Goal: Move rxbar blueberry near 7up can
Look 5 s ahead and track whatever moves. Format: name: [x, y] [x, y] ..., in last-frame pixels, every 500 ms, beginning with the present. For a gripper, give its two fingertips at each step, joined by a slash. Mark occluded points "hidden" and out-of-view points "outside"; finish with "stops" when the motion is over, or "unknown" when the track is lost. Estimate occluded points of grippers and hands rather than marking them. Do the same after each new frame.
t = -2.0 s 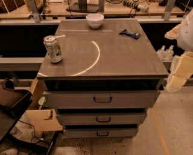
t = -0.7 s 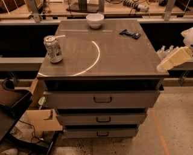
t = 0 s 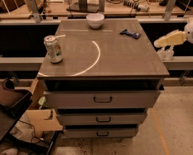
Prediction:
robot gripper: [156, 44]/[188, 20] [152, 41]/[185, 18] [148, 38]/[183, 16] [139, 35]/[171, 17] [135, 34]/[164, 19] [131, 34]/[158, 21] [128, 35]/[153, 22] [126, 36]/[150, 24] [124, 37]/[147, 25] [121, 39]/[144, 27] [119, 40]/[141, 28]

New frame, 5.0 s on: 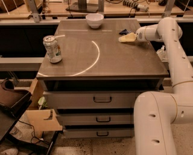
dark blue rxbar blueberry bar: [130, 34] [128, 34] [126, 34] [125, 33] [124, 33] [125, 32] [125, 29] [136, 13] [140, 8] [140, 11] [137, 27]
robot gripper: [119, 40]/[141, 28] [120, 39]/[139, 28] [122, 37]/[135, 30] [124, 36]/[132, 31] [126, 36]/[130, 32] [126, 34]/[130, 31] [128, 30]/[131, 28] [139, 14]/[143, 12] [144, 9]/[147, 7] [143, 12]/[147, 10] [141, 26]/[144, 24]

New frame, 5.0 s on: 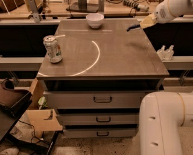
dark blue rxbar blueberry bar: [137, 27] [135, 35] [135, 34] [137, 30] [138, 25] [137, 21] [137, 18] [139, 19] [139, 26] [136, 28] [135, 26]
robot gripper: [141, 26]/[144, 24] [138, 34]/[141, 32] [138, 33]/[141, 31] [140, 28]/[143, 27] [141, 23]/[145, 22] [140, 19]/[145, 17] [140, 15]/[146, 14] [143, 16]/[149, 14] [141, 22]/[149, 21] [137, 24]/[146, 23] [137, 22]/[145, 21]

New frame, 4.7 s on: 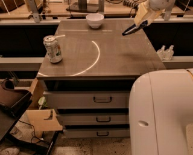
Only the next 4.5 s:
dark blue rxbar blueberry bar: [135, 28] [135, 25] [129, 25] [119, 35] [105, 60] [97, 59] [90, 58] [83, 57] [79, 60] [77, 61]
robot gripper: [137, 24]/[145, 23] [137, 21]/[146, 20] [134, 22]/[141, 21] [125, 33]/[131, 31] [109, 59]/[113, 56] [102, 58]/[106, 55] [95, 57]/[98, 54] [88, 57]/[91, 54] [84, 59]/[87, 56] [82, 61]/[85, 58]

